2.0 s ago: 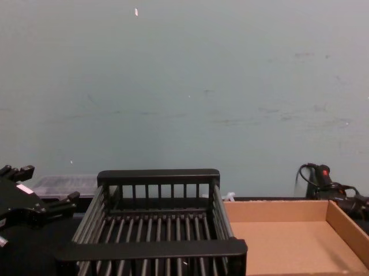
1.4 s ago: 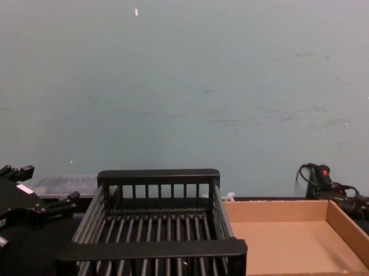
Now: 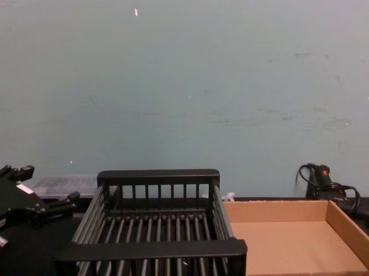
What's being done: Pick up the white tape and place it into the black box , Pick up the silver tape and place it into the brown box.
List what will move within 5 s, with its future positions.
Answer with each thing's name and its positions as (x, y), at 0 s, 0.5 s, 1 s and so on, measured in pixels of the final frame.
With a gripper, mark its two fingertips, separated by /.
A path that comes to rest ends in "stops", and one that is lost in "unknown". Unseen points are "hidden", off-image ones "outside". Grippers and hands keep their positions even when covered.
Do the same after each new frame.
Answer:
robot's right gripper: (366, 212)/outside outside outside outside outside outside outside outside outside outside outside

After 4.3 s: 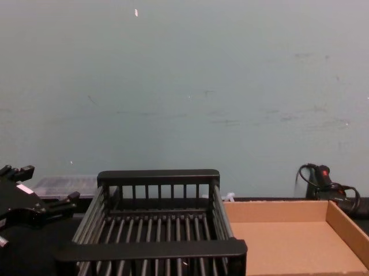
white tape roll: hidden hidden hidden hidden (361, 273) (355, 262) (336, 246) (307, 225) (278, 203) (246, 190) (215, 180)
robot's right gripper: outside outside outside outside outside outside (355, 224)/(359, 222) (322, 197)/(326, 196) (293, 181)/(296, 179) (264, 169)/(268, 167) (234, 162)/(237, 160)

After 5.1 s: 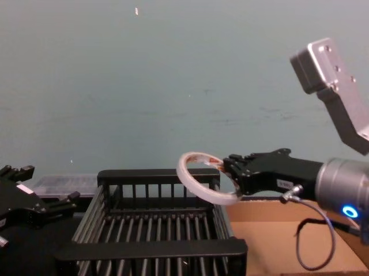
white tape roll: (209, 178) (184, 178) (175, 190) (170, 200) (161, 211) (133, 230) (127, 234) stops
robot's right gripper: (228, 159)/(232, 157) (203, 158)/(206, 157) (192, 169)/(196, 167) (192, 171)/(196, 169) (186, 174)/(199, 166) (177, 178)/(206, 161) (181, 181)/(216, 160) (197, 178)/(235, 158) (231, 181)/(272, 161) (258, 188)/(300, 167) (272, 207)/(316, 184)

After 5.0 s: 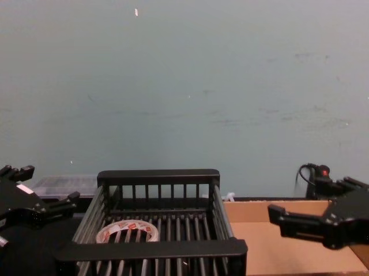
robot's right gripper: (272, 207)/(316, 184) (290, 243)/(335, 216) outside/(335, 260) outside outside outside outside outside outside outside outside

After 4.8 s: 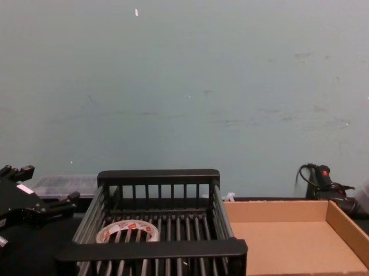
silver tape roll: hidden hidden hidden hidden (307, 252) (323, 232) (323, 223) (312, 220) (301, 217) (291, 217) (288, 216)
robot's right gripper: outside outside outside (296, 256)/(303, 252) (319, 228)/(327, 225) (335, 211)/(343, 210) (337, 205)/(345, 204) (325, 200)/(332, 199) (310, 200)/(317, 199) (299, 200)/(306, 199) (297, 201)/(304, 200)

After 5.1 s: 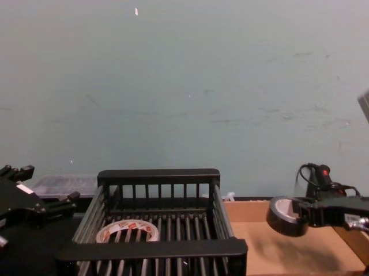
silver tape roll: (288, 216) (296, 236) (298, 240) stops
robot's right gripper: (297, 201)/(304, 200) (290, 201)/(309, 198) (281, 203)/(318, 197) (280, 203)/(319, 197) (285, 212)/(326, 201) (298, 210)/(342, 199) (315, 217)/(363, 205) (323, 228)/outside stops

